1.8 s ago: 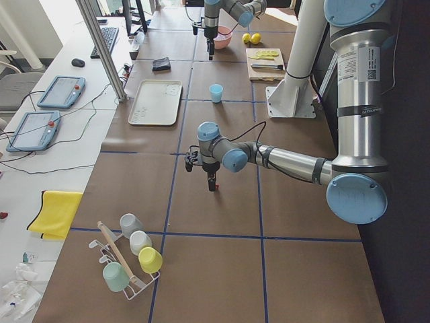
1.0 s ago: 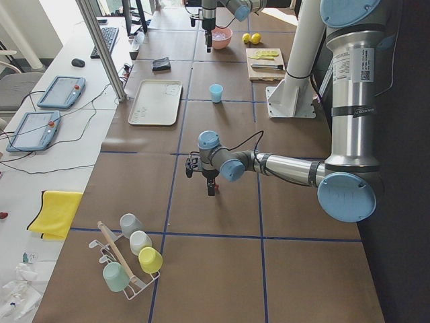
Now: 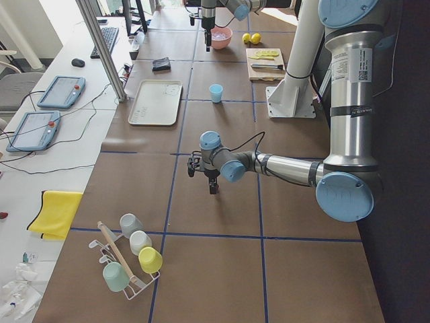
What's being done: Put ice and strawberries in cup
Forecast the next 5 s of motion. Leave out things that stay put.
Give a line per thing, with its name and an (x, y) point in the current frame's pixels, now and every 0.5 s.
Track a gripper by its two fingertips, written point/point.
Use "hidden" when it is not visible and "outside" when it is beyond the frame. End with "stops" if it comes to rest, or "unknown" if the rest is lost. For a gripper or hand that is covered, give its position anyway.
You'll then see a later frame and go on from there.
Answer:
small red strawberry: (216, 186) (216, 186) (216, 185) (218, 166) (218, 138) (216, 110) hidden hidden hidden hidden hidden
robot's left gripper: (214, 193)/(215, 178) (215, 192)/(215, 180) (216, 189)/(216, 183) (221, 175)/(221, 169) (215, 138)/(214, 133) (215, 104)/(214, 100) (215, 91)/(213, 87) (215, 87)/(213, 83) (216, 86)/(214, 82) (219, 87)/(217, 83) (218, 88)/(214, 78)
robot's right gripper: (207, 50)/(206, 43) (207, 50)/(206, 43) (208, 49)/(206, 41) (207, 42)/(205, 35) (203, 28)/(200, 21) (199, 16)/(195, 8) (198, 6)/(194, 1) (199, 4)/outside (201, 3)/outside stops

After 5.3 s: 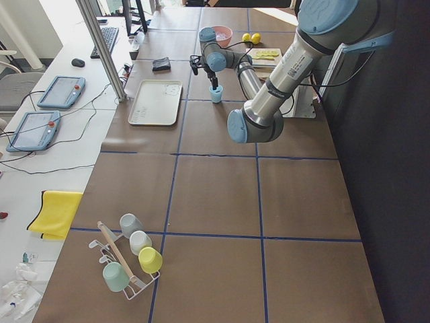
robot's left gripper: (215, 89)/(211, 78) (209, 97)/(206, 86) (204, 113)/(206, 101) (195, 143)/(201, 130) (199, 174)/(202, 156) (194, 193)/(196, 174) (191, 220)/(193, 198) (193, 229)/(195, 206) (191, 240)/(194, 216) (188, 244)/(192, 219) (188, 245)/(191, 220)

